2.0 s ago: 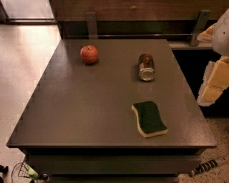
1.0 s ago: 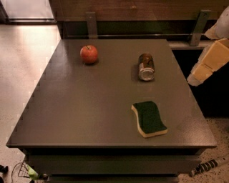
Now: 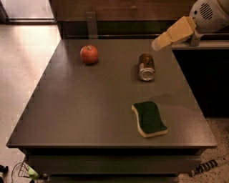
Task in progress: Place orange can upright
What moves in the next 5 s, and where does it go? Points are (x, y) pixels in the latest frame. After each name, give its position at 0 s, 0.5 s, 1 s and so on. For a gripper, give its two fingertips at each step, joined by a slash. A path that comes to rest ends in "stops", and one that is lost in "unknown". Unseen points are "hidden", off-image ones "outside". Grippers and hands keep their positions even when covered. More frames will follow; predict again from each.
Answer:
robot gripper: (155, 46)/(199, 36) (152, 40)/(200, 40) (150, 39)/(198, 39) (140, 39)/(190, 40) (133, 46)/(183, 44) (132, 54)/(179, 52) (129, 58)/(176, 55) (127, 60)/(173, 59) (125, 64)/(171, 64) (130, 70)/(164, 69) (137, 71)/(156, 70)

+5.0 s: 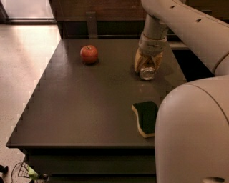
orange can: (147, 66) (147, 65) (148, 63) (154, 57) (158, 52) (153, 49) (149, 45) (147, 48) (145, 51) (145, 53) (146, 56)
robot gripper: (137, 71)/(156, 70) (137, 71)/(156, 69) (137, 69)/(156, 68) (143, 64)/(161, 60) (147, 59)/(160, 52) (143, 56)/(155, 47) (140, 53)/(149, 43) (139, 57)/(147, 45) (138, 60)/(145, 48) (138, 60)/(144, 49) (139, 62)/(145, 52)

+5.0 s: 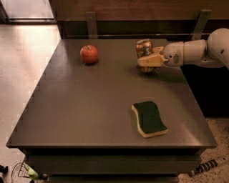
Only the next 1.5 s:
orange can: (146, 56) (148, 60) stops
robot gripper: (139, 62)/(145, 52) (141, 66)/(146, 56) stops

